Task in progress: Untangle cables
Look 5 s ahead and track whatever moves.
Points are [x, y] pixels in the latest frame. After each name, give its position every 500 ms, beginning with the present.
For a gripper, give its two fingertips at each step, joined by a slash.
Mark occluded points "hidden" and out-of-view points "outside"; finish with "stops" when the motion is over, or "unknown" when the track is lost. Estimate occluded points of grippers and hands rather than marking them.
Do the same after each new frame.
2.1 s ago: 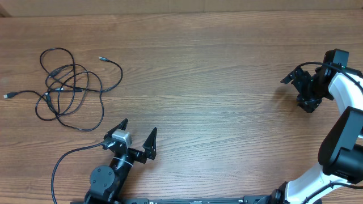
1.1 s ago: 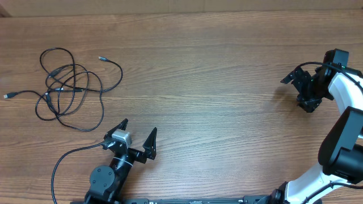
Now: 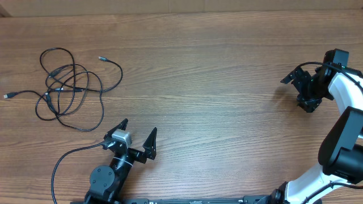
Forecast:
robot's right gripper: [282, 83]/[298, 103] [282, 83]/[298, 103] [282, 83]/[298, 103] [282, 83]/[298, 103] [282, 83]/[298, 103] [292, 71]/[308, 92] [309, 56]/[327, 78] [259, 58]/[283, 71] [261, 69]/[287, 76] [267, 79]/[293, 84] [261, 95]/[287, 102]

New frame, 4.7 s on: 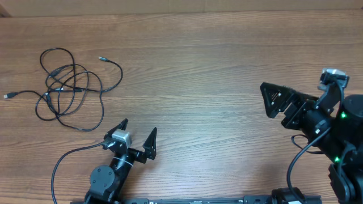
robot's right gripper: [264, 86]/[290, 93] [267, 110]/[292, 111] [269, 134]/[292, 129] [277, 125]/[302, 113] [301, 107]/[324, 109] [305, 106]/[326, 111] [294, 106]/[314, 112] [271, 111]/[295, 116] [264, 113]/[291, 115] stops

